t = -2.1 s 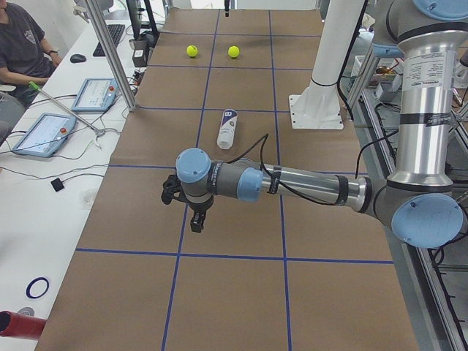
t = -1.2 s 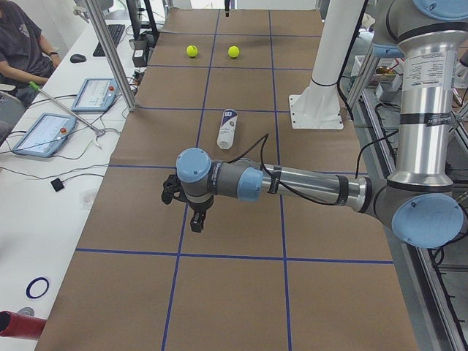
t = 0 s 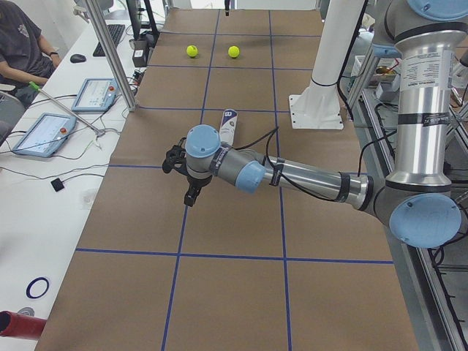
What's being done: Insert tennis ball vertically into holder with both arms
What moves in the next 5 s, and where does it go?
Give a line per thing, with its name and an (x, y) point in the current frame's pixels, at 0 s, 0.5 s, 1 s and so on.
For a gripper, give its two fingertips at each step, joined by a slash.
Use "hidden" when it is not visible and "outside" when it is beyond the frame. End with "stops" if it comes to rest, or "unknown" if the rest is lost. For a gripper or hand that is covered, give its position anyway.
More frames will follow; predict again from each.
robot's left gripper: (192, 202)/(203, 180) (192, 178)/(205, 161) (195, 152)/(208, 138) (203, 122)/(216, 112) (211, 111)/(225, 99) (211, 101)/(226, 91) (213, 104)/(230, 97) (215, 104)/(232, 101) (219, 104)/(236, 104) (222, 106)/(239, 107) (226, 106)/(243, 109)

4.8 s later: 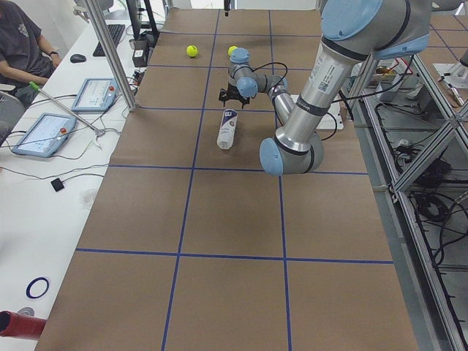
clear tennis ball can: (227, 129) (227, 129) (227, 129) (227, 129) (228, 129) (228, 128) (226, 118) (224, 108) (224, 95) (222, 85) (219, 79)
robot's left gripper: (225, 106)/(242, 108) (226, 108)/(242, 111) (223, 110)/(240, 114) (223, 113)/(239, 116) (224, 114)/(240, 116) (224, 114)/(240, 117) (225, 113)/(239, 116) (220, 92)/(234, 95) (216, 69)/(229, 71) (215, 65)/(228, 63) (209, 56)/(223, 52)

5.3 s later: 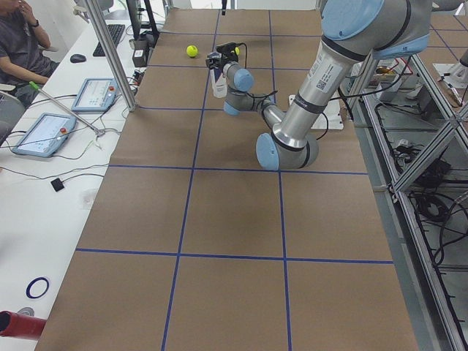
clear tennis ball can: (217, 75) (219, 80) (221, 85) (224, 89) (226, 90) stops
robot's left gripper: (210, 57)/(223, 53) (214, 59)/(227, 55) (214, 69)/(227, 64) (216, 75)/(229, 70) (218, 77)/(231, 72) (218, 77)/(232, 71) (218, 78)/(234, 72) stops
robot's right gripper: (225, 15)/(224, 10) (225, 16)/(224, 11) (225, 16)/(224, 11) (224, 16)/(224, 12) (224, 17)/(224, 12) (224, 17)/(223, 12) (225, 17)/(223, 13) (226, 21)/(224, 17) (227, 26)/(226, 22) (231, 41)/(230, 36) (235, 50)/(234, 44)

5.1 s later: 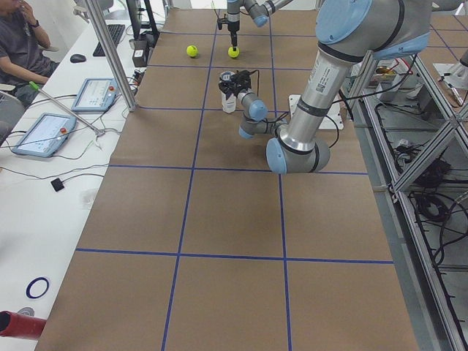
yellow tennis ball: (233, 52) (233, 52) (232, 51) (229, 52) (222, 53) (222, 58) (223, 63) (225, 67) (226, 67) (226, 80) (227, 92)
robot's right gripper: (236, 51)/(234, 44) (236, 53)/(235, 47) (236, 53)/(234, 49) (228, 52)/(228, 48) (222, 53)/(224, 50) (223, 60)/(226, 57) (224, 65)/(227, 62) (225, 68)/(228, 65) stops

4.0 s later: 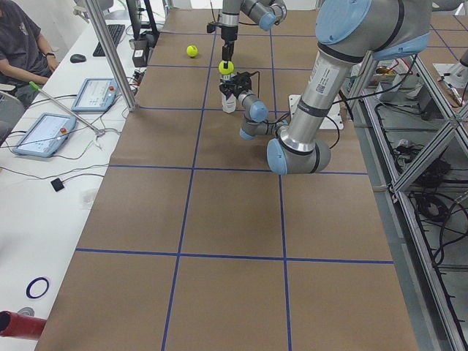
yellow tennis ball: (226, 67) (226, 80) (227, 92) (227, 105) stops
robot's right gripper: (227, 69)/(230, 66) (228, 71)/(231, 67) (228, 70)/(231, 65) (225, 64)/(229, 58) (209, 49)/(212, 42) (194, 46)/(198, 38) (191, 51)/(195, 42) (191, 53)/(195, 44) (192, 54)/(196, 46) (192, 54)/(195, 48) (195, 46)/(198, 40)

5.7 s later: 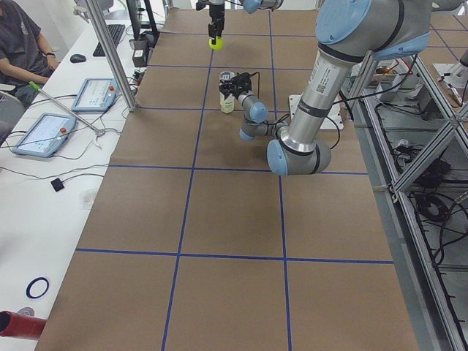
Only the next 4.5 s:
yellow tennis ball: (216, 43) (225, 53) (226, 59) (226, 71) (227, 84) (227, 97) stops
robot's left gripper: (222, 80)/(237, 74) (222, 82)/(237, 76) (222, 82)/(237, 76) (222, 82)/(237, 76) (222, 82)/(237, 76) (222, 83)/(237, 76) (222, 82)/(237, 76) (223, 81)/(238, 75) (210, 92)/(226, 85) (187, 120)/(201, 110)
robot's right gripper: (215, 45)/(220, 41) (224, 55)/(229, 51) (226, 62)/(231, 58) (223, 68)/(228, 64) (223, 70)/(229, 66) (224, 72)/(230, 66) (225, 69)/(231, 64) (221, 58)/(228, 53) (216, 50)/(222, 44) (212, 39)/(215, 32)

